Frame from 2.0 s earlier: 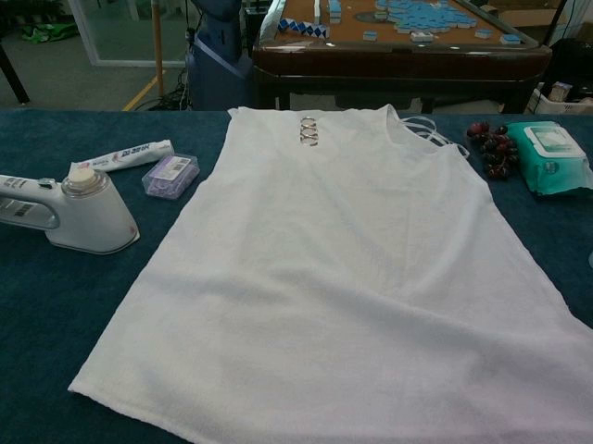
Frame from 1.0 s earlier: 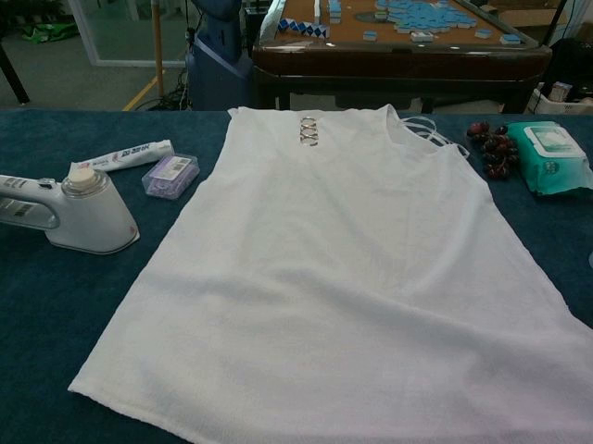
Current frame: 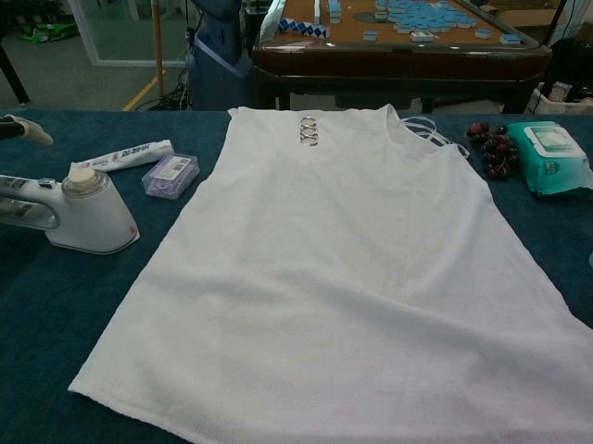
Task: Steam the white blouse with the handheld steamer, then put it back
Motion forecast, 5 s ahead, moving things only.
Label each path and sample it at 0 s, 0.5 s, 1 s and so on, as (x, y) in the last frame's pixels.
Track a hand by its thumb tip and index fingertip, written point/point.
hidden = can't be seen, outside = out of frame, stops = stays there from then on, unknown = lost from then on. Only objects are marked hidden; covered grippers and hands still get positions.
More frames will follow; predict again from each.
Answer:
white handheld steamer: (76, 211) (76, 211) (76, 210) (76, 208) (83, 207) (88, 197) (102, 179) (135, 173) (182, 204) (215, 255) (209, 267)
left robot hand: (13, 208)/(51, 142) (23, 210)/(50, 152) (32, 208)/(50, 165) (43, 205)/(47, 178) (59, 210)/(60, 185) (64, 200)/(61, 174) (76, 184)/(71, 154) (105, 177)/(103, 143) (150, 205)/(151, 168) (186, 249)/(190, 210) (186, 261)/(188, 225)
right robot hand: outside outside outside outside outside outside (591, 254)/(563, 193) (564, 280)/(502, 238) (530, 316)/(453, 286) (520, 336)/(449, 304) (522, 340)/(451, 307)

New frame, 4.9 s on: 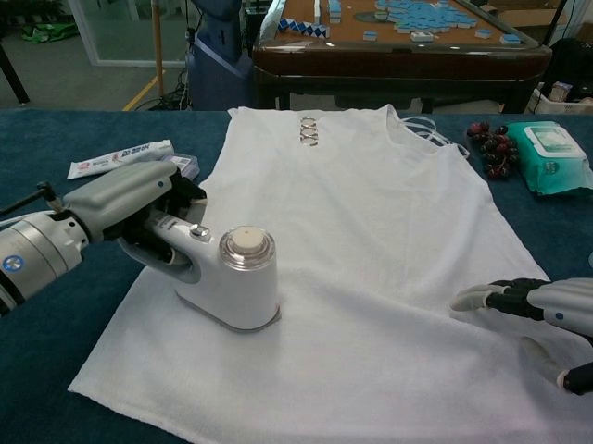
white handheld steamer: (213, 271) (193, 249) (175, 215) (207, 202) (240, 219) (232, 223) (208, 214) (170, 204) (126, 191) (101, 189) (96, 200)
left robot hand: (190, 265)/(193, 228) (169, 245)/(170, 211) (152, 213)/(152, 180) (184, 199)/(183, 165) (219, 213)/(217, 181) (212, 218)/(208, 188) (190, 209)/(186, 180) (152, 198)/(148, 169) (107, 188)/(104, 158) (82, 187)/(83, 157) (74, 199)/(91, 146)
right robot hand: (523, 339)/(451, 306) (520, 341)/(449, 309) (519, 342)/(449, 309) (521, 341)/(451, 308) (521, 342)/(450, 308) (520, 343)/(448, 309) (519, 342)/(448, 309) (518, 340)/(446, 307) (522, 315)/(443, 280) (539, 262)/(450, 223) (553, 236)/(461, 196)

